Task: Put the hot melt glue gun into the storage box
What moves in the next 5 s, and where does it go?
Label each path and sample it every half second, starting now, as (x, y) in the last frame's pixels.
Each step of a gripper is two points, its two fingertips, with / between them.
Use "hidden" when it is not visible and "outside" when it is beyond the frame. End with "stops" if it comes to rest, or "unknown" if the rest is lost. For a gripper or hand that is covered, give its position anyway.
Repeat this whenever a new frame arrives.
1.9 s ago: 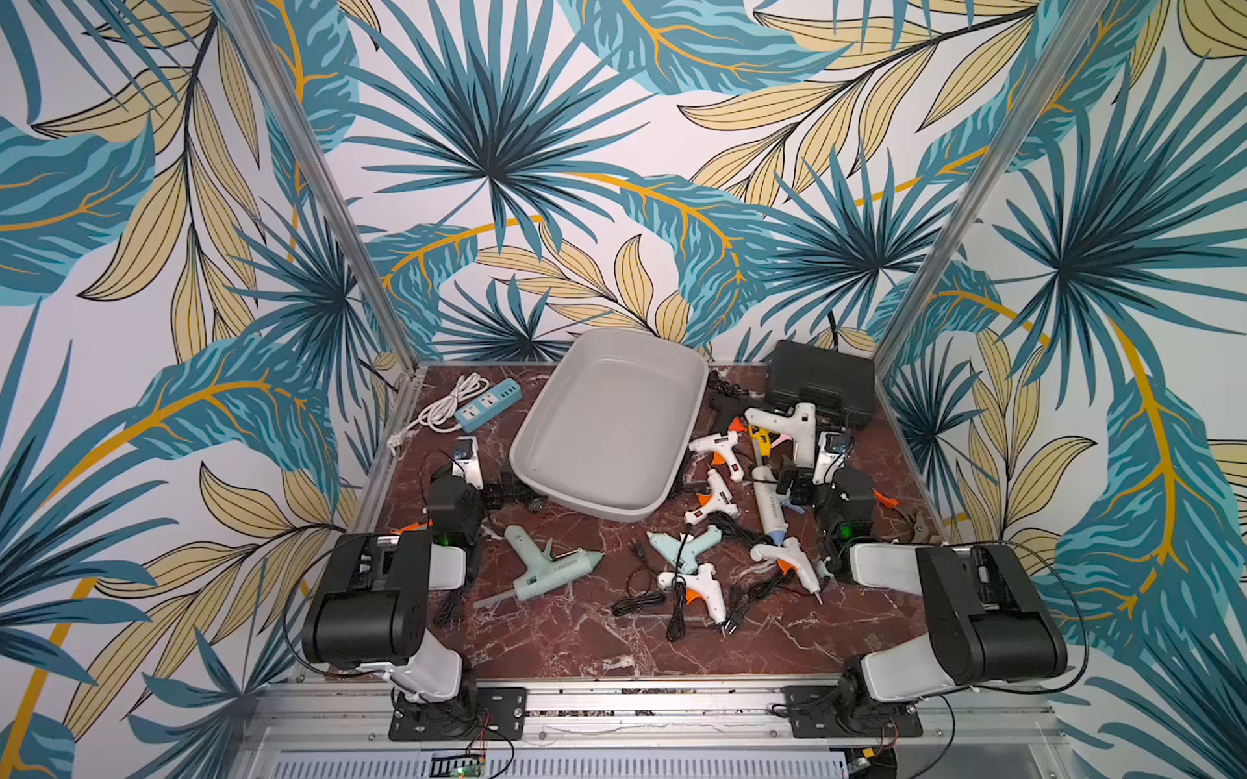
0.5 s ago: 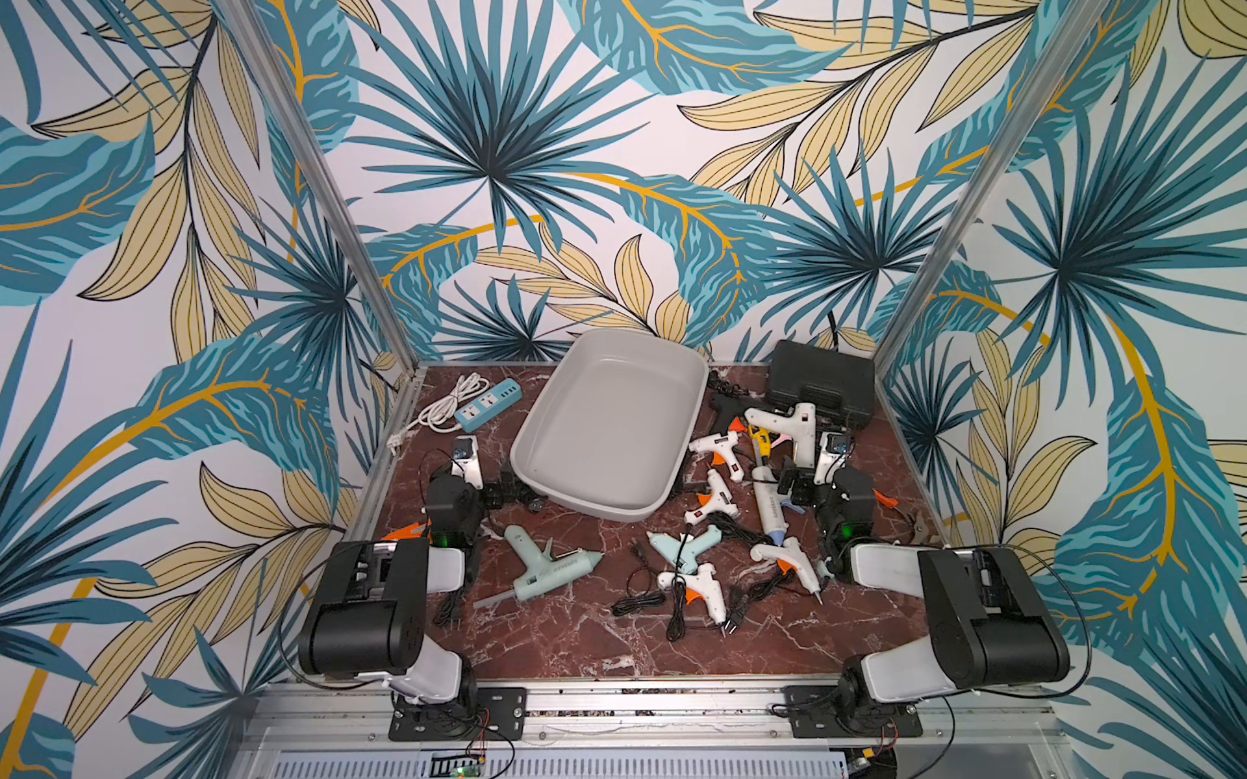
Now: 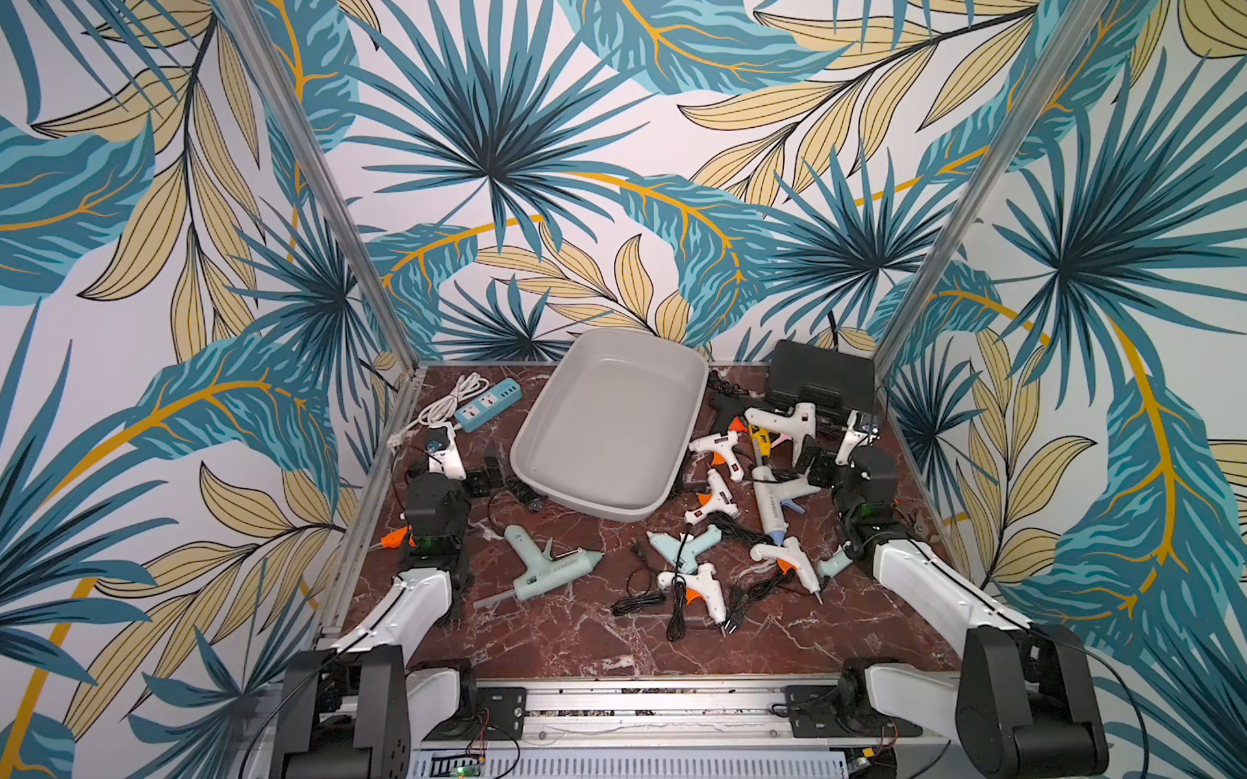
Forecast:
small white glue gun with orange trigger: (721, 448) (721, 448) (721, 448) (721, 448) (721, 448) (726, 440) (743, 400) (754, 338) (760, 277) (683, 287) (623, 311)
robot's left gripper: (439, 447)/(492, 442) (421, 442)/(475, 425) (440, 449)/(490, 430) (446, 445)/(495, 427) (447, 446)/(495, 427) (445, 447)/(494, 428) (442, 447)/(491, 428) (441, 447)/(490, 427) (443, 446)/(491, 426) (452, 449)/(498, 427) (459, 439)/(502, 416)
robot's right gripper: (806, 438)/(857, 449) (806, 449)/(854, 466) (756, 456)/(784, 461) (726, 458)/(747, 458) (722, 465)/(740, 466) (724, 470)/(734, 470) (751, 431)/(764, 431) (769, 373)/(783, 375) (747, 317)/(761, 319) (675, 283)/(687, 287) (613, 341)/(624, 344)

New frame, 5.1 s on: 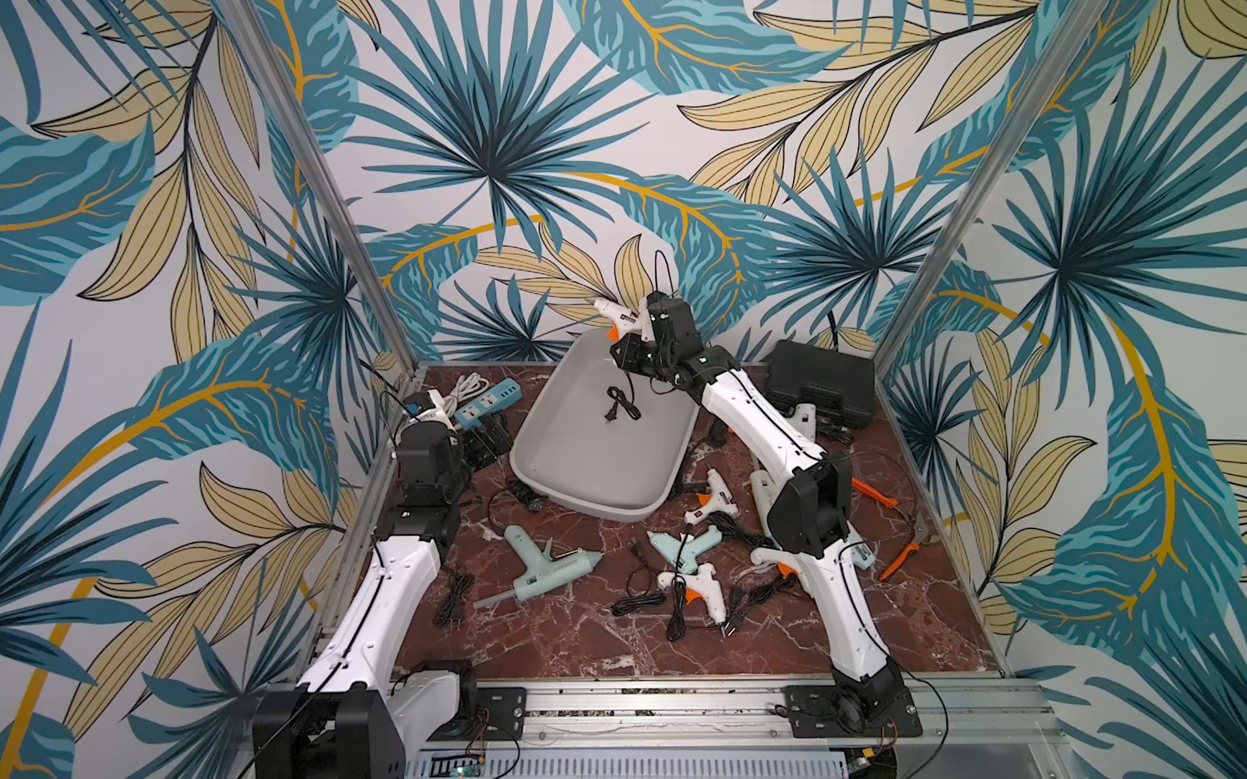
small white glue gun with orange trigger: (622, 319) (643, 347) (651, 361) (656, 368) (655, 384) stops
large white glue gun with blue nozzle: (777, 502) (777, 502) hidden hidden hidden (777, 502) (777, 502) (777, 502) (777, 502) (776, 501) (772, 465)
robot's left gripper: (461, 436)/(504, 414) (472, 436)/(512, 415) (474, 440)/(515, 419) (473, 438)/(514, 417) (470, 440)/(511, 418) (467, 433)/(503, 408) (511, 431)/(552, 418) (563, 425)/(607, 422) (561, 427)/(606, 423) (557, 426)/(603, 421) (562, 420)/(606, 409)
robot's right gripper: (612, 347)/(623, 350) (631, 370)/(642, 374) (637, 387)/(646, 392) (642, 387)/(652, 393) (640, 387)/(658, 398) (653, 356)/(676, 367) (736, 454)/(762, 461) (766, 494)/(796, 501) (757, 514)/(788, 519) (756, 514)/(778, 516) (757, 485)/(780, 486)

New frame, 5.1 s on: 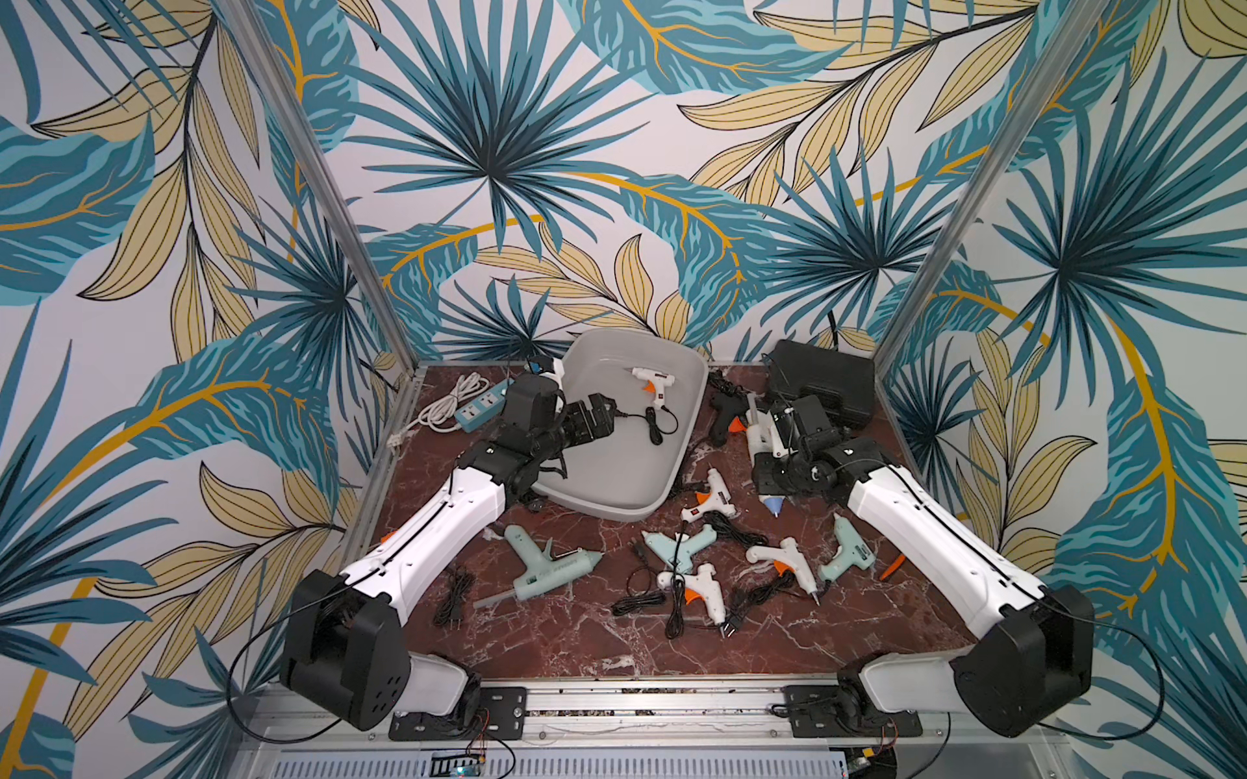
large white glue gun with blue nozzle: (772, 456) (740, 440) (708, 429) (690, 416) (651, 397) (610, 410) (611, 441) (619, 448) (627, 458) stops
robot's left gripper: (572, 417)/(616, 405) (639, 420)/(681, 412) (666, 424)/(702, 417) (680, 417)/(694, 413) (631, 361)/(646, 357) (593, 403)/(607, 398) (597, 421)/(611, 417) (613, 427)/(626, 424) (616, 439)/(629, 436) (591, 443)/(618, 441) (564, 411)/(606, 407)
robot's right gripper: (754, 476)/(777, 476) (723, 465)/(746, 460) (691, 454)/(713, 447) (678, 453)/(700, 446) (664, 431)/(714, 414) (692, 423)/(748, 417) (704, 424)/(761, 423) (712, 427)/(769, 431) (725, 433)/(781, 440) (748, 435)/(801, 449) (794, 446)/(840, 465)

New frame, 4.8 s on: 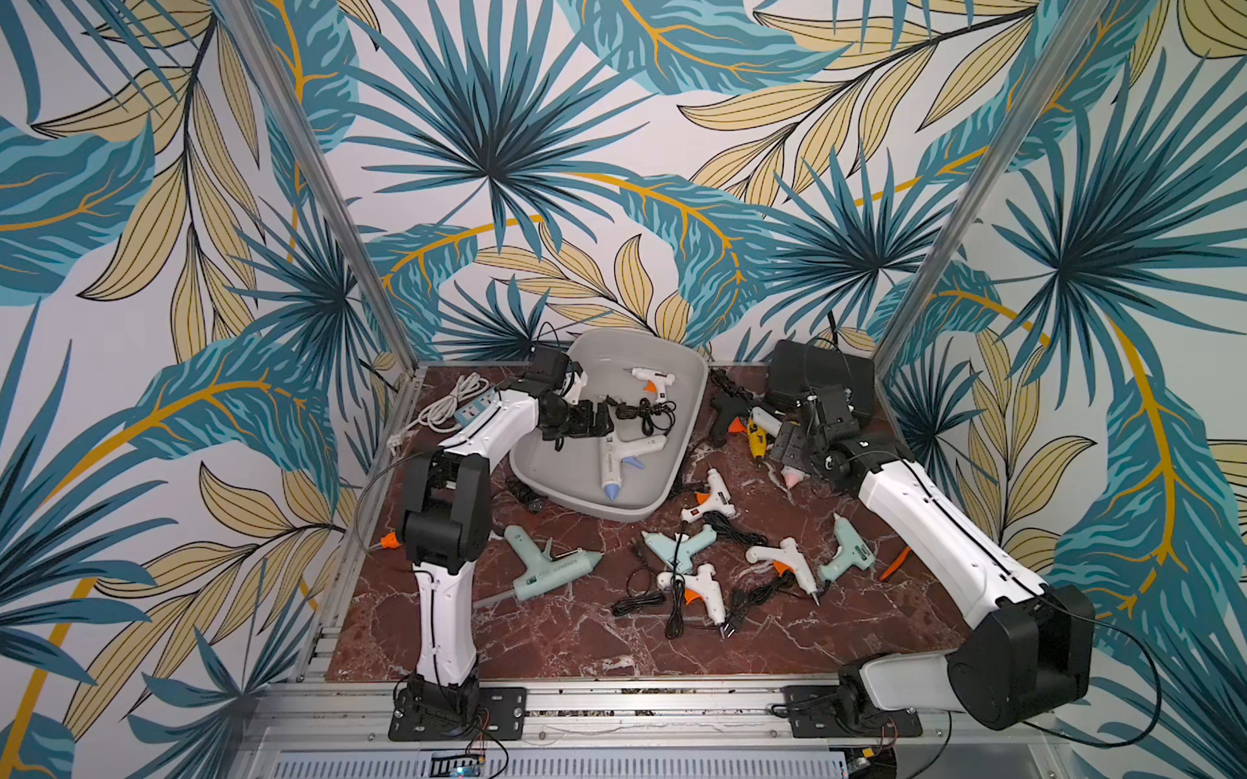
large white glue gun with pink nozzle: (793, 438) (793, 438) (793, 438) (793, 439) (796, 442) (801, 414) (746, 405) (719, 408) (692, 411) (676, 411) (661, 401)
robot's left gripper: (574, 432)/(613, 428) (544, 419)/(588, 408) (523, 413)/(567, 398) (522, 413)/(566, 398) (519, 412)/(562, 396) (515, 405)/(559, 389) (532, 379)/(576, 374) (597, 365)/(636, 390) (643, 418)/(670, 443) (649, 426)/(674, 448) (660, 434)/(668, 440)
robot's right gripper: (784, 444)/(833, 462) (789, 460)/(826, 477) (777, 455)/(808, 469) (785, 460)/(803, 467) (791, 466)/(811, 473) (797, 438)/(819, 443) (751, 429)/(773, 418) (721, 432)/(739, 412) (709, 430)/(725, 408) (704, 423)/(720, 401) (697, 424)/(719, 397)

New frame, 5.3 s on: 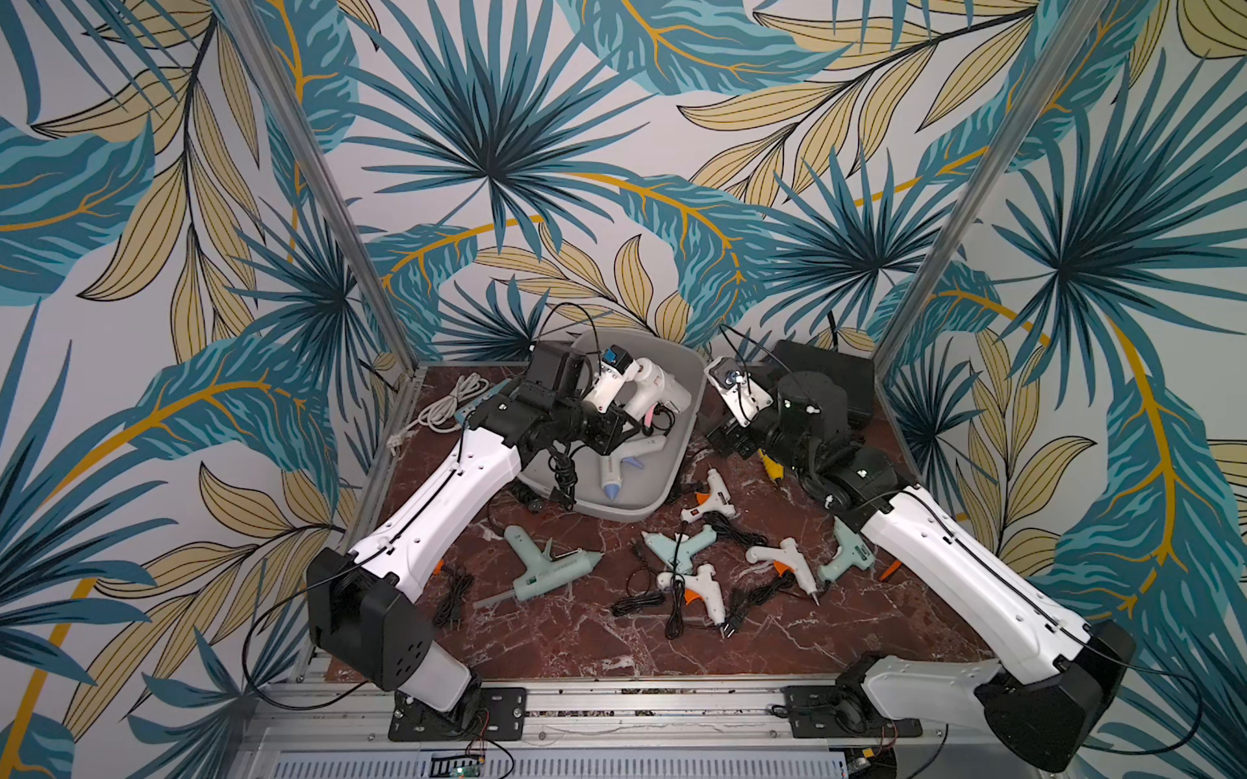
large white glue gun with pink nozzle: (647, 391) (631, 382) (623, 385) stops
robot's left gripper: (630, 421)/(641, 428) (600, 382)/(612, 390) (590, 370)/(600, 379) (586, 385)/(592, 394) (592, 383)/(599, 398) (600, 386)/(618, 416) (582, 347)/(623, 375) (572, 403)/(609, 407) (581, 419)/(609, 416) stops
robot's right gripper: (699, 414)/(745, 373) (736, 382)/(798, 365) (747, 382)/(810, 379) (750, 385)/(812, 384) (744, 389)/(805, 389) (744, 391)/(804, 391) (761, 395)/(821, 405) (821, 417)/(872, 444) (826, 451)/(862, 475) (777, 433)/(799, 448) (747, 418)/(765, 429)

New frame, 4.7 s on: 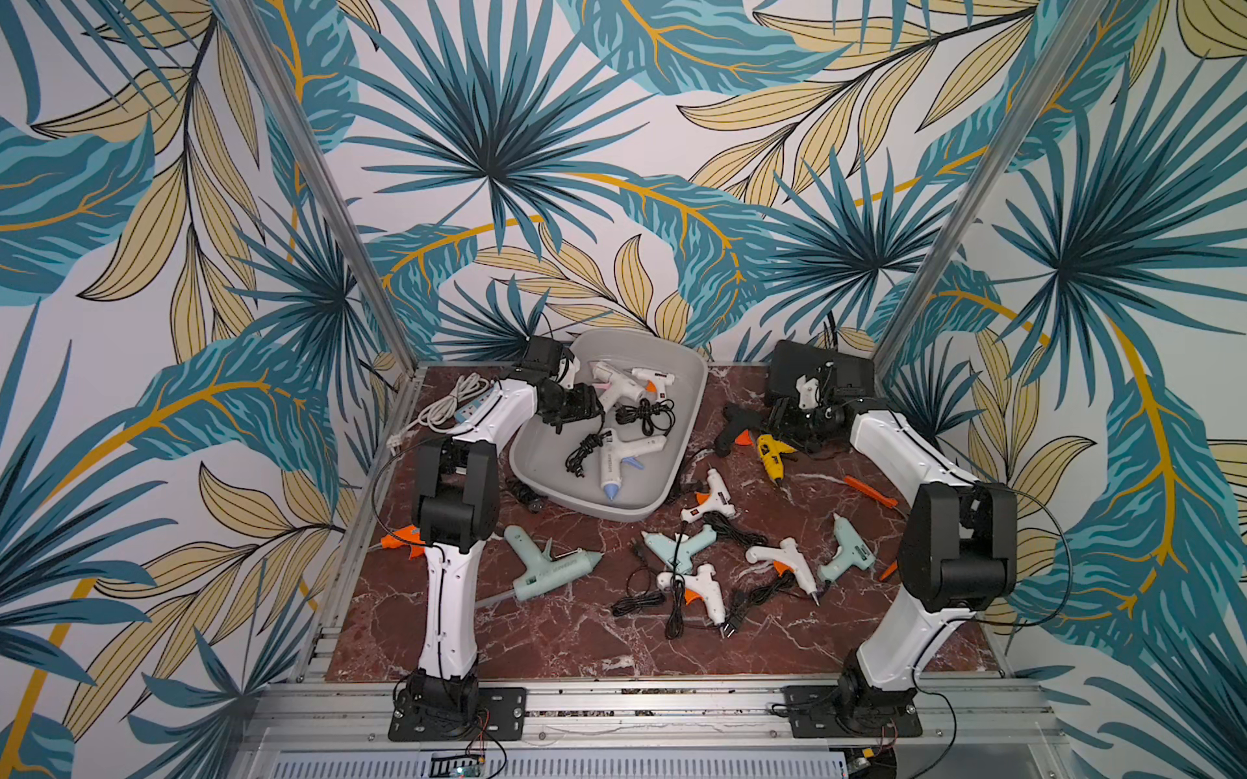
black glue gun with orange trigger: (744, 425) (744, 425) (742, 425) (740, 425) (740, 424) (740, 423) (739, 423) (738, 423) (736, 419) (733, 397) (716, 365)
robot's left gripper: (579, 415)/(603, 409) (598, 417)/(616, 415) (598, 411)/(616, 409) (586, 415)/(603, 412) (573, 416)/(597, 413) (561, 391)/(603, 382) (559, 391)/(601, 380) (556, 384)/(598, 371) (561, 384)/(600, 371) (587, 380)/(622, 370) (632, 376)/(668, 373)
robot's right gripper: (759, 423)/(780, 436) (744, 423)/(762, 434) (725, 424)/(746, 438) (719, 431)/(741, 446) (720, 433)/(739, 446) (722, 433)/(736, 441) (719, 434)/(737, 443) (719, 437)/(735, 443) (719, 444)/(735, 449) (719, 421)/(735, 424) (699, 404)/(715, 402)

